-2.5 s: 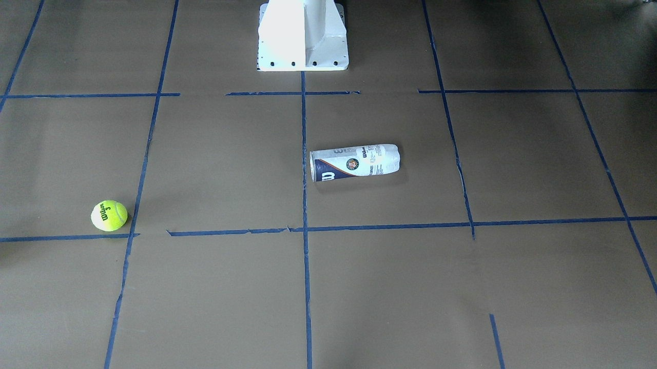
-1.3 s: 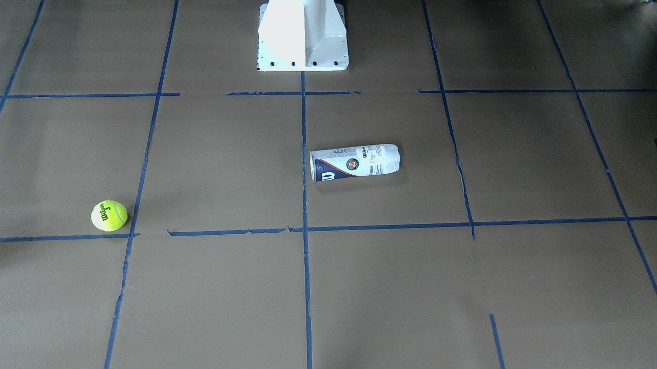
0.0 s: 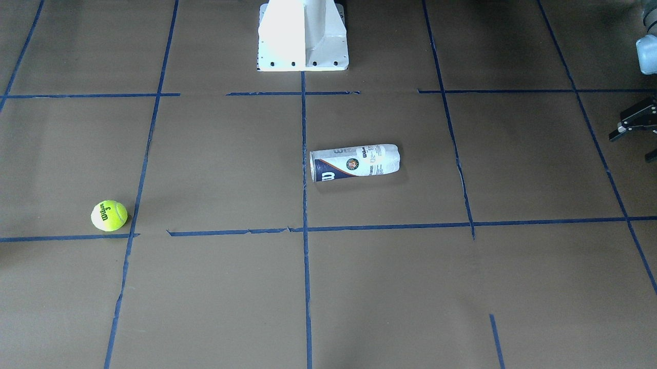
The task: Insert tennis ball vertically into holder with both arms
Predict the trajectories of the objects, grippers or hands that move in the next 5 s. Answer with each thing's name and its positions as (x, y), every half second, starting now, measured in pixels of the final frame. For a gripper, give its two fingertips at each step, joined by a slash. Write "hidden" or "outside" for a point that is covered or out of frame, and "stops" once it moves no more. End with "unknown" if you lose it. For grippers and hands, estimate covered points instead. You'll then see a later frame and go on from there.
robot's left gripper: (647, 157)/(613, 138) (594, 178)/(561, 151) (505, 188)/(477, 157) (410, 171)/(388, 140) (352, 163)/(333, 133) (338, 163)/(325, 135) (329, 160)/(320, 134) (322, 164)/(318, 140) (322, 169)/(318, 145) (325, 173)/(321, 149) (327, 179)/(324, 156)

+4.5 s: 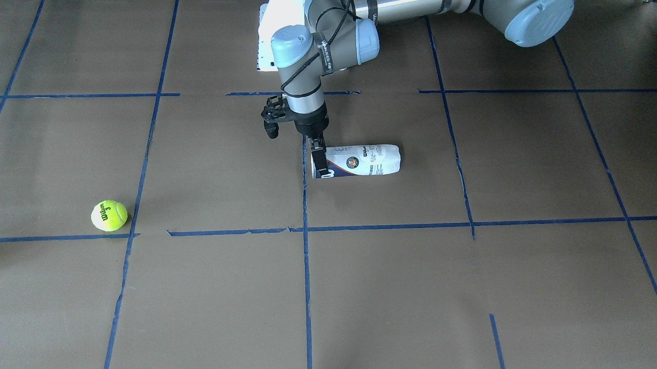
white tennis ball can: (356, 161) (356, 161) (355, 162) (347, 161) (322, 159) (299, 154) (284, 145) (283, 143) (294, 146) (298, 148) (301, 150)
robot's left gripper: (325, 174)/(321, 150) (328, 180)/(324, 156) (329, 180)/(326, 159) (326, 182)/(323, 163) (304, 183)/(299, 164) (274, 168)/(260, 147) (266, 153)/(245, 129) (286, 156)/(262, 130) (295, 155)/(272, 130) (303, 158)/(280, 134) (304, 159)/(281, 134)
robot's right gripper: outside outside outside outside outside outside outside (23, 178)/outside (54, 197)/(13, 209) (81, 209)/(37, 220) (97, 210)/(56, 221)

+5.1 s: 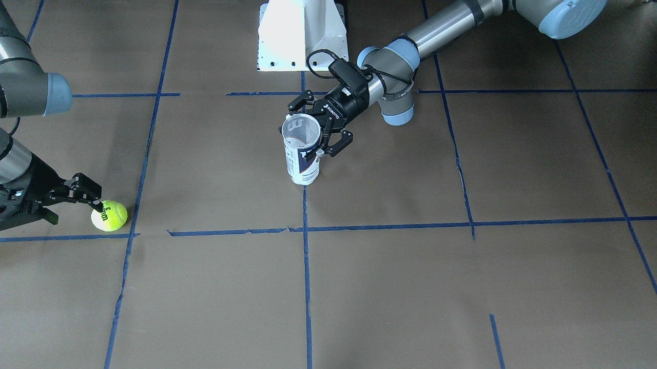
yellow tennis ball: (109, 215) (109, 215) (109, 215) (123, 204) (168, 166) (219, 130) (270, 107) (293, 115) (301, 125) (301, 138) (300, 151)
robot's right gripper: (100, 210)/(58, 221) (124, 209)/(84, 221) (132, 211)/(93, 223) (131, 216)/(99, 226) (166, 199)/(136, 208) (239, 127)/(209, 135) (296, 110)/(266, 118) (320, 122)/(289, 128) (320, 123)/(289, 130) (324, 118)/(281, 127) (259, 149)/(216, 158)

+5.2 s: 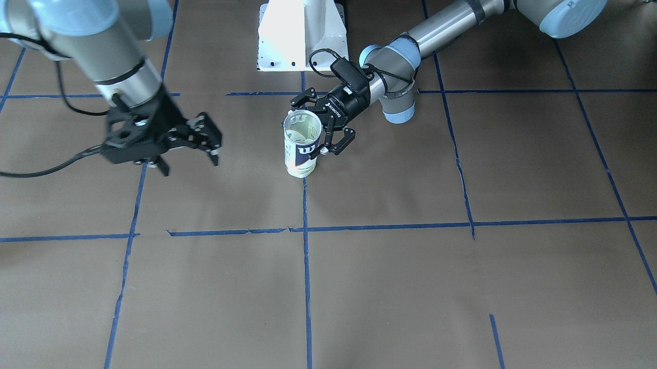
yellow tennis ball: hidden hidden hidden hidden hidden hidden hidden hidden (27, 233) (134, 178) (240, 124)
robot's right gripper: (215, 164)/(170, 174) (121, 197)/(72, 207) (31, 234)/outside outside outside outside outside outside (25, 234)/outside (159, 155)/(127, 163) (277, 105)/(249, 112)

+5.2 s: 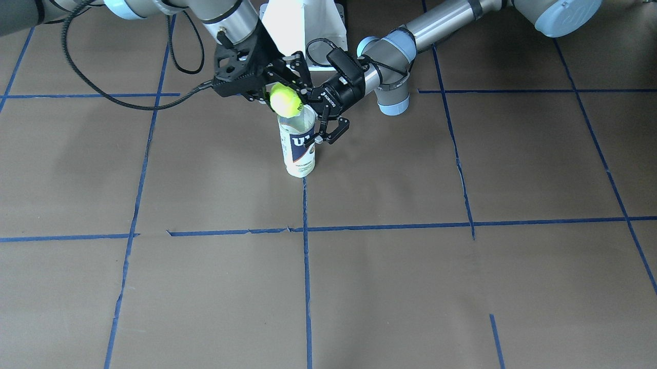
yellow tennis ball: (287, 99) (294, 101) (296, 110) (296, 123) (296, 136) stops
robot's left gripper: (303, 145)/(278, 117) (303, 145)/(278, 117) (302, 145)/(278, 116) (301, 142)/(276, 114) (296, 130)/(271, 99) (298, 126)/(271, 94) (311, 132)/(278, 98) (382, 163)/(338, 129) (448, 214)/(398, 189) (543, 245)/(496, 229) (630, 224)/(587, 215)
robot's right gripper: (304, 103)/(277, 109) (315, 105)/(288, 111) (317, 104)/(280, 113) (315, 105)/(275, 115) (300, 113)/(258, 123) (250, 125)/(206, 136) (177, 147)/(134, 156) (132, 161)/(89, 168) (107, 169)/(62, 176) (70, 189)/(23, 196) outside

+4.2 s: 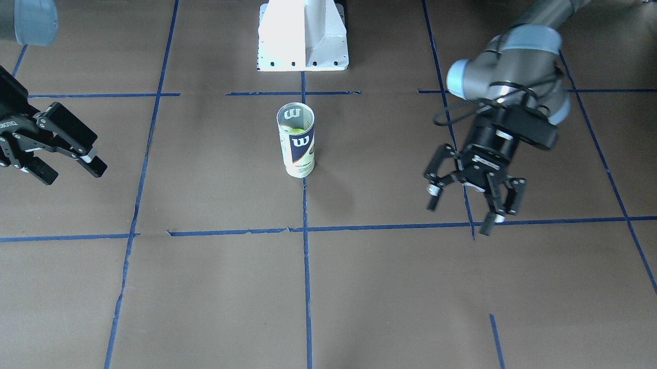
robot's left gripper: (482, 233)/(434, 212) (586, 240)/(540, 227) (652, 211)/(610, 204) outside outside outside outside outside outside outside outside
robot's right gripper: (100, 174)/(54, 181) (36, 202)/outside outside outside outside outside outside outside outside outside outside

